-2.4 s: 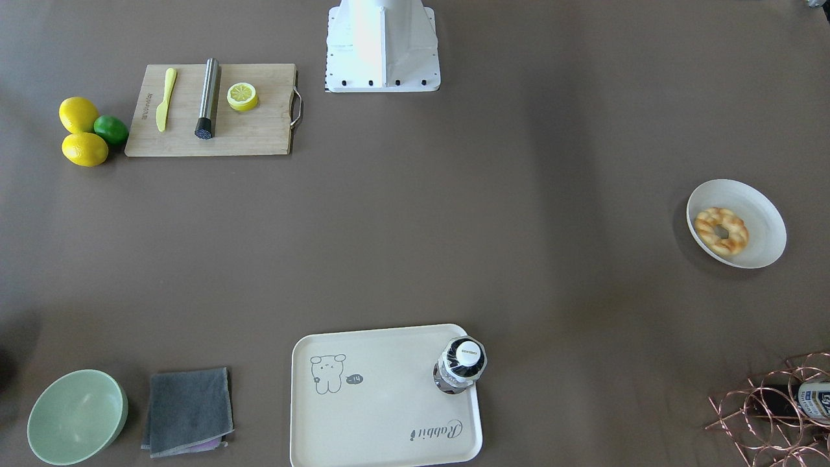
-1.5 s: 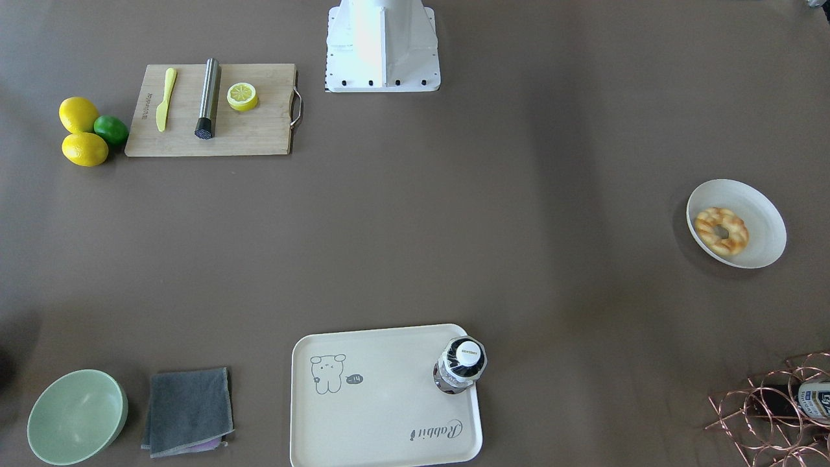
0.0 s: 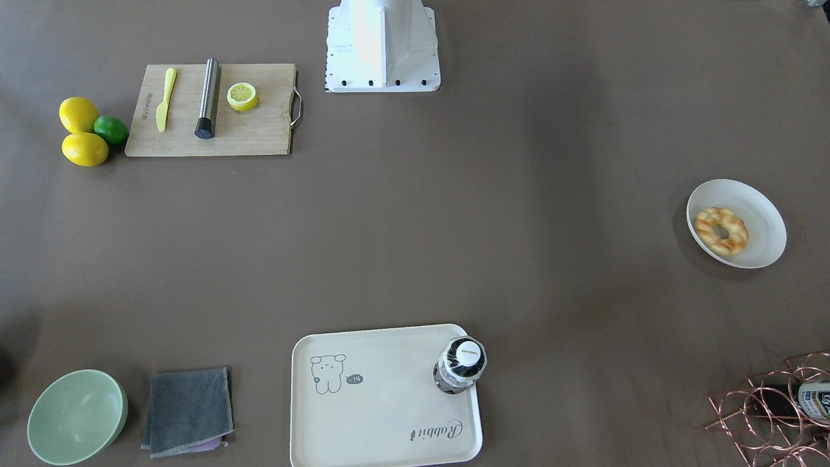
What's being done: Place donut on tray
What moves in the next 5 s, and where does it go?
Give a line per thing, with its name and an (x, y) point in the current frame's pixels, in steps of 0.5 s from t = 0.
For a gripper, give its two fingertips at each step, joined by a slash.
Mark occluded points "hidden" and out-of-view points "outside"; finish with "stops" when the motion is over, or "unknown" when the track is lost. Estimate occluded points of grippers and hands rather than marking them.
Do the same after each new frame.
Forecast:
white shallow bowl: (737, 224) (737, 224) (737, 224) (737, 224) (737, 224) (737, 224) (737, 224) (732, 227) (725, 230) (672, 226) (575, 214)
golden braided donut: (721, 231) (721, 231) (721, 231) (721, 231) (721, 231) (721, 231) (721, 231) (717, 234) (709, 238) (658, 237) (564, 230)
robot's left gripper: outside outside outside outside/(814, 169) (825, 225)/(783, 219) (805, 227)/(767, 222) (796, 227)/(768, 222) (787, 227)/(768, 224) (769, 231)/(767, 230) (729, 224)/(729, 224) (630, 205)/(629, 205)
robot's right gripper: outside outside outside outside outside outside outside outside outside outside (88, 194)/(33, 205)

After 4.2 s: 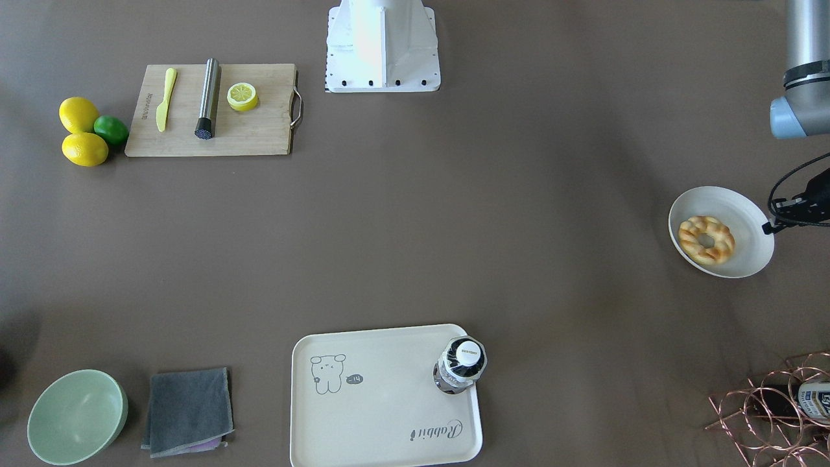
white shallow bowl: (721, 232) (623, 220) (526, 208) (476, 197) (433, 187) (399, 177) (395, 170) (391, 163) (389, 159) (388, 156) (380, 174)
golden braided donut: (705, 240) (611, 233) (517, 227) (469, 217) (426, 206) (392, 197) (388, 190) (385, 183) (384, 180) (384, 179) (374, 197)
robot's left gripper: (753, 228)/(752, 228) (683, 213)/(682, 213) (581, 194)/(580, 194) (497, 167)/(496, 168) (463, 159)/(462, 159) (454, 156)/(452, 156) (448, 145)/(446, 145) (448, 141)/(447, 141) (447, 138)/(446, 139) (446, 135)/(444, 136) (463, 131)/(434, 136)
robot's right gripper: outside (18, 200)/outside (158, 184)/(105, 193) (299, 154)/(248, 159) (348, 138)/(301, 142) (360, 139)/(314, 144) (351, 158)/(307, 160) (339, 163)/(318, 163) (331, 159)/(328, 159) (332, 152)/(331, 152) (326, 153)/(325, 153)

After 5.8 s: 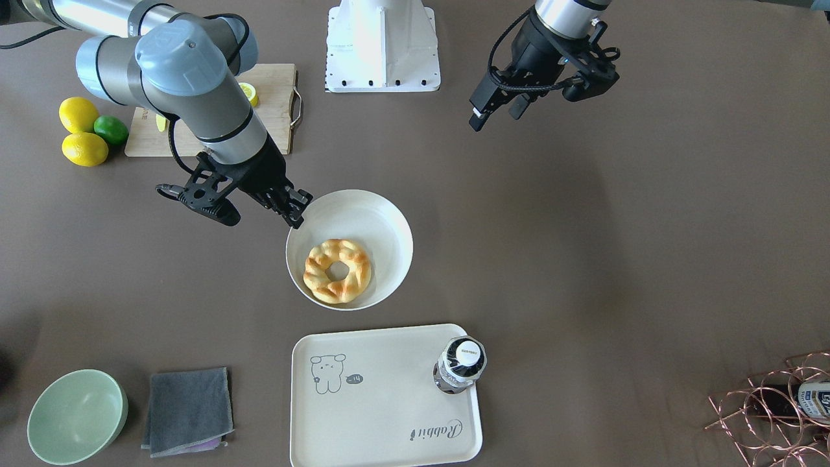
white shallow bowl: (349, 250) (354, 354) (360, 388) (366, 388) stops
golden braided donut: (337, 271) (336, 370) (340, 402) (346, 401) stops
robot's left gripper: (512, 118)/(476, 127) (530, 112)/(495, 122) (548, 89)/(514, 95) (551, 87)/(516, 93) (558, 88)/(523, 96) (625, 81)/(583, 88) (754, 75)/(700, 78) outside/(812, 69) outside outside outside
robot's right gripper: (300, 224)/(299, 224) (320, 317)/(319, 317) (330, 342)/(329, 342) (336, 338)/(335, 337) (348, 355)/(331, 331) (310, 336)/(270, 309) (182, 267)/(129, 259) outside outside outside outside

